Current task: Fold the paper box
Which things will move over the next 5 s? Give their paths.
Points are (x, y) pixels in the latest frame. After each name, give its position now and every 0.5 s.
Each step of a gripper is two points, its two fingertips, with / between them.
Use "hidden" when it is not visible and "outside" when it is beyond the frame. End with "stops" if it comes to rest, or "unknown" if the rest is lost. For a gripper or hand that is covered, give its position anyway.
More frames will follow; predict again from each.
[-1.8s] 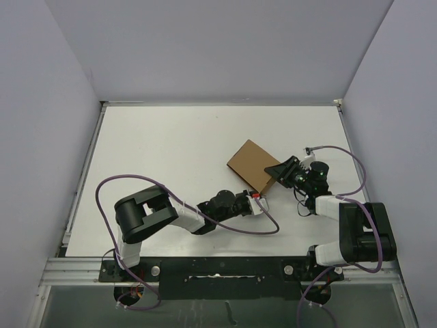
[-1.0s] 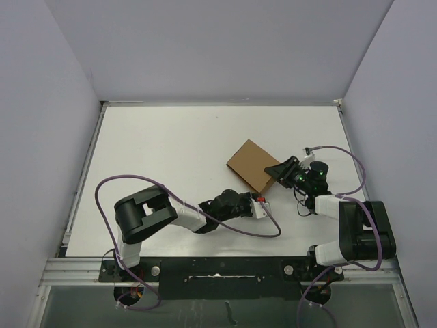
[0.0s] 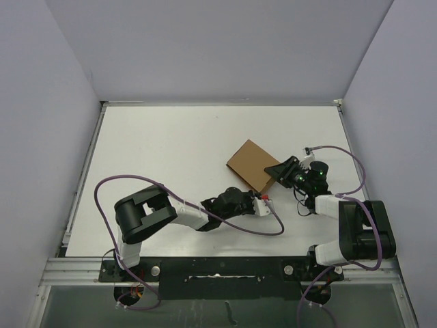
robot's left gripper: (261, 195)/(261, 197) (260, 195)/(260, 197) (257, 196)/(258, 197) (256, 196)/(257, 197) (256, 195)/(257, 197) (257, 195)/(258, 197) (258, 193)/(258, 194) (257, 190)/(258, 191) (257, 190)/(257, 191) (256, 188)/(257, 189) (255, 187)/(256, 188)

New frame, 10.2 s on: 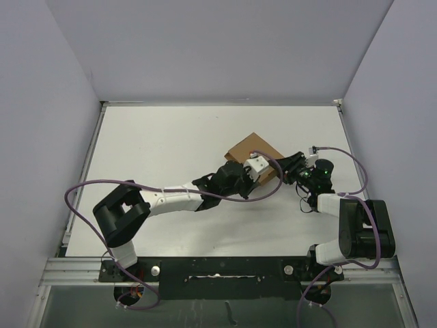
robot's left gripper: (257, 182)/(258, 183) (258, 180)/(259, 182) (250, 170)/(260, 178) (232, 189)/(248, 181) (248, 189)/(259, 178) (255, 193)/(261, 184) (257, 192)/(260, 186) (257, 192)/(259, 188) (243, 202)/(253, 189) (211, 184)/(223, 169) (220, 175)/(229, 162)

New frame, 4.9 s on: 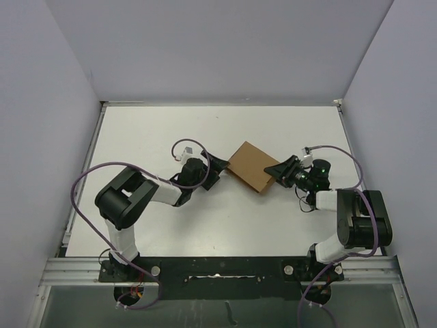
brown cardboard box: (251, 167) (251, 168) (251, 167) (249, 167) (241, 165) (236, 174) (233, 178) (233, 179) (232, 179) (239, 169) (249, 154)
robot's left gripper: (218, 176)/(228, 163) (224, 173)/(228, 166) (226, 168)/(227, 167) (220, 181)/(227, 170) (212, 178)/(224, 175) (186, 181)/(200, 182) (184, 182)/(201, 186) (185, 183)/(202, 187) (184, 181)/(201, 186) (181, 184)/(198, 188) (181, 191)/(197, 193)
robot's right gripper: (265, 170)/(267, 173) (263, 170)/(265, 173) (263, 169)/(266, 172) (263, 170)/(265, 172) (254, 169)/(257, 167) (247, 177)/(249, 171) (253, 192)/(254, 181) (253, 188)/(253, 181) (251, 188)/(251, 181) (257, 178)/(259, 171) (265, 177)/(271, 162)

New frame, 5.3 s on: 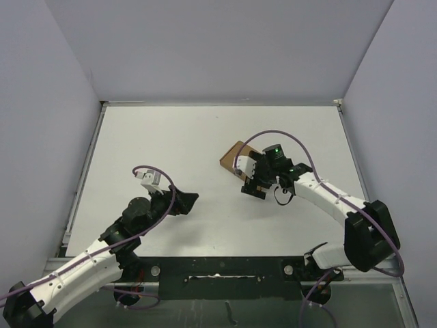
brown cardboard box: (246, 164) (249, 166) (244, 168) (238, 171) (235, 175) (238, 180) stops
robot's left gripper: (181, 192)/(197, 194) (192, 198)/(201, 198) (212, 175)/(218, 174) (213, 165)/(219, 164) (227, 162)/(233, 162) (239, 152)/(246, 153) (200, 143)/(218, 151) (167, 126)/(189, 135) (166, 136)/(188, 144) (166, 137)/(188, 145) (166, 140)/(188, 148)
robot's right gripper: (251, 190)/(256, 167) (284, 160)/(286, 159) (275, 170)/(275, 169) (251, 191)/(251, 190) (233, 200)/(233, 198) (241, 189)/(241, 185) (276, 164)/(288, 142) (289, 116)/(311, 97) (297, 107)/(322, 97) (299, 108)/(324, 98) (301, 108)/(326, 99)

